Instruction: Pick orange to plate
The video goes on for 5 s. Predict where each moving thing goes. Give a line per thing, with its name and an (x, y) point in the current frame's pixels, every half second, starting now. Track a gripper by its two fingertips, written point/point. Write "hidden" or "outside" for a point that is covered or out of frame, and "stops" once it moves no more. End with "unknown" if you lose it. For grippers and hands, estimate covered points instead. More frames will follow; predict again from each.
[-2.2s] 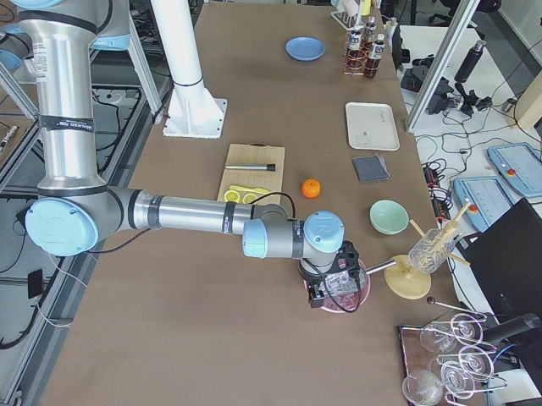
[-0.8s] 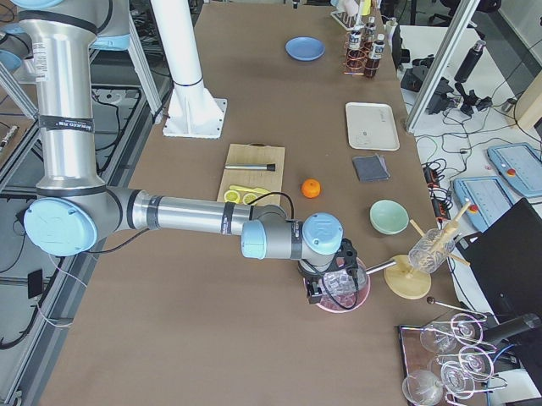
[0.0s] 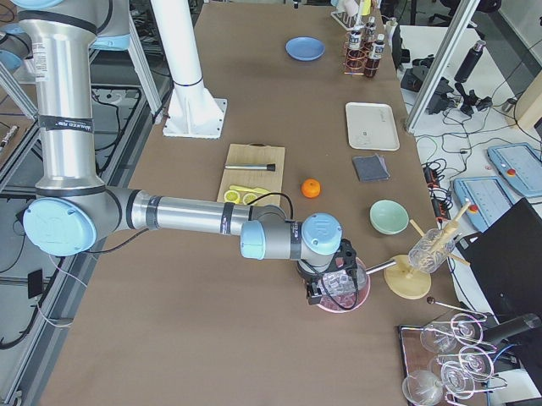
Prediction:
blue plate: (305, 48) (305, 48) (305, 48) (305, 48) (305, 48) (305, 48) (305, 49) (305, 50) (305, 52) (304, 71) (304, 91)
robot's left gripper: (298, 4)/(295, 9) (299, 3)/(296, 9) (299, 3)/(296, 10) (298, 4)/(295, 11) (298, 10)/(295, 17) (303, 29)/(301, 36) (304, 36)/(302, 42) (303, 40)/(302, 43) (304, 42)/(304, 42) (305, 53)/(305, 53) (298, 80)/(298, 80)
robot's right gripper: (304, 266)/(310, 296) (308, 260)/(315, 290) (312, 255)/(318, 284) (312, 257)/(318, 286) (311, 255)/(317, 285) (308, 255)/(313, 284) (307, 254)/(312, 284) (306, 252)/(312, 281) (310, 242)/(316, 271) (316, 208)/(323, 233) (316, 186)/(323, 208)

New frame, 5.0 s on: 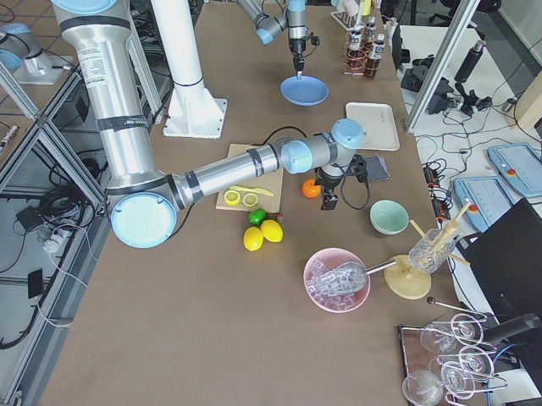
orange: (311, 188) (311, 188) (311, 188) (311, 188) (311, 188) (307, 158) (301, 129) (296, 125) (290, 121) hidden hidden
blue plate: (304, 90) (296, 108) (293, 115) stops
robot's left gripper: (298, 80)/(298, 80) (289, 97)/(289, 97) (288, 103)/(289, 103) (288, 104)/(288, 104) (287, 101)/(289, 105) (288, 97)/(291, 101) (305, 72)/(306, 76) (308, 59)/(309, 64) (308, 58)/(309, 62) (312, 51)/(313, 55) (318, 24)/(318, 28)
robot's right gripper: (316, 186)/(323, 208) (316, 179)/(322, 199) (317, 175)/(322, 194) (312, 178)/(318, 196) (309, 179)/(313, 196) (312, 164)/(314, 178) (297, 116)/(295, 129) (291, 110)/(285, 121) (291, 114)/(285, 125) (299, 110)/(292, 124) (312, 139)/(308, 157)

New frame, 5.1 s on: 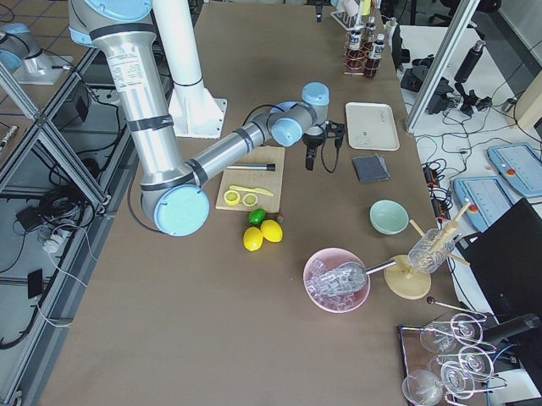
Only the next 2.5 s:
robot's left gripper: (319, 18)/(317, 22) (315, 2)/(312, 9) outside/(307, 6) outside outside outside
robot's right gripper: (313, 153)/(310, 171) (311, 216)/(314, 241) (295, 268)/(301, 299) (290, 272)/(295, 303) (292, 268)/(298, 299) (294, 266)/(300, 297)

